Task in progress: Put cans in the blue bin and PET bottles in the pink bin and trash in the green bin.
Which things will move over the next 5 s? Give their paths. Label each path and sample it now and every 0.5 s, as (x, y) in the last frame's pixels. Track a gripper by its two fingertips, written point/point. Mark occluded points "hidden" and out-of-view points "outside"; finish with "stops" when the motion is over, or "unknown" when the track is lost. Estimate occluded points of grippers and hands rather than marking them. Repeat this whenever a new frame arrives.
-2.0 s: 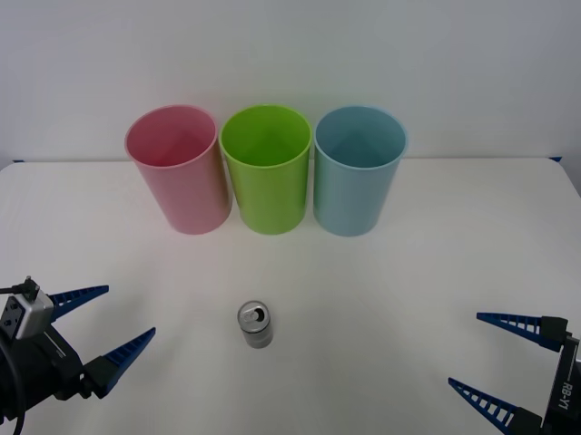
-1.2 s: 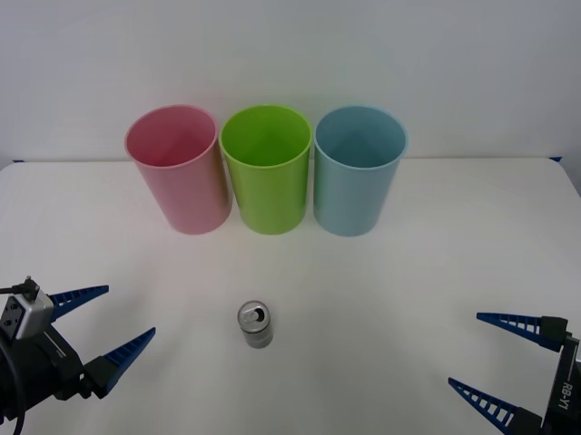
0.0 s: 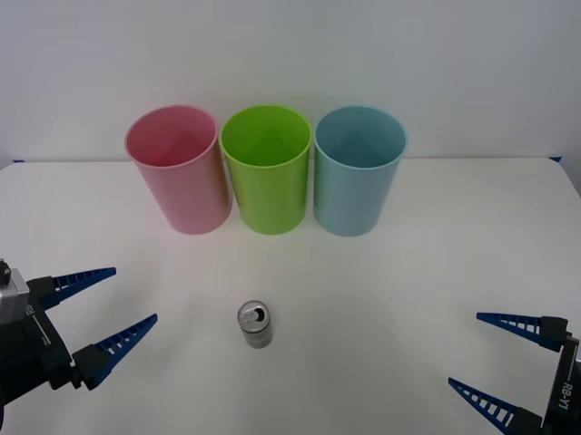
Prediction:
robot's left gripper: (151, 319)/(113, 274) (153, 343)/(121, 295) (156, 359)/(129, 305) (146, 360)/(118, 307) (199, 358)/(175, 307) (224, 358)/(201, 310) (234, 353)/(208, 306) (232, 354)/(205, 308) (242, 353)/(213, 308) (253, 350)/(223, 306) (268, 346)/(237, 303)

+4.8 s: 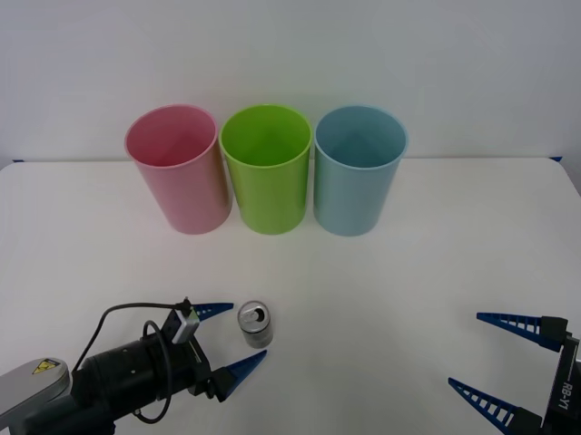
silver drink can: (255, 324) (255, 324) (254, 323) (251, 320) (252, 319) (258, 309) (259, 297) (262, 270) (274, 215) (287, 175) (300, 138)
robot's left gripper: (263, 351)/(233, 308) (272, 340)/(240, 298) (274, 336)/(245, 298) (262, 322)/(255, 312) (263, 320)/(258, 313) (270, 309)/(264, 302) (273, 296)/(267, 289) (273, 271)/(267, 264) (289, 213)/(284, 209) (289, 169)/(284, 165) (314, 130)/(309, 125)

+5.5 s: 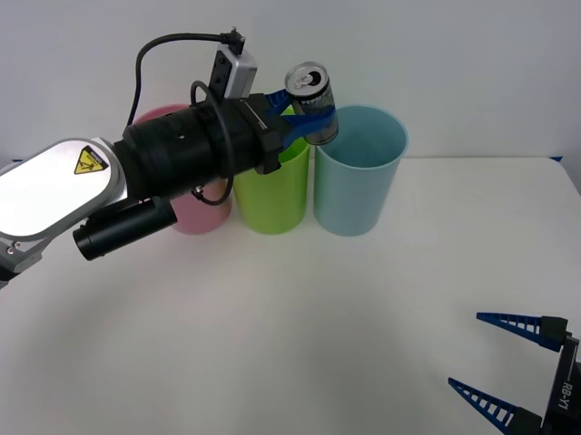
silver drink can: (312, 103) (331, 96) (345, 101) (355, 108) (360, 111) hidden hidden hidden hidden hidden hidden
robot's left gripper: (327, 105)/(322, 100) (345, 92)/(340, 87) (357, 102)/(352, 98) (364, 108)/(360, 104) (370, 111)/(365, 106) (388, 119)/(352, 89) (394, 118)/(352, 84) (388, 104)/(347, 66) (340, 101)/(301, 57) (266, 141)/(233, 86) (207, 209)/(178, 151)

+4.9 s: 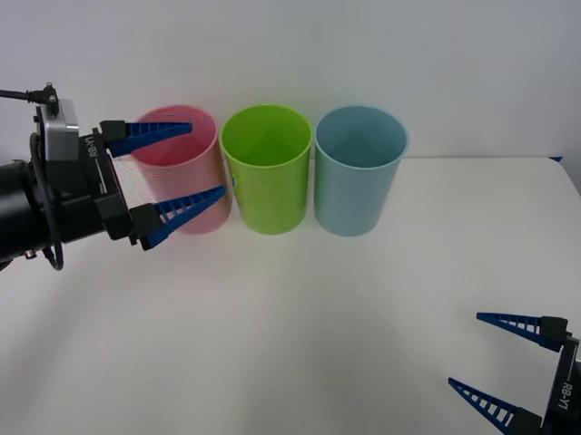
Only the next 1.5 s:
robot's left gripper: (220, 190)/(190, 132) (186, 256)/(151, 199) (168, 287)/(129, 233) (165, 321)/(126, 271)

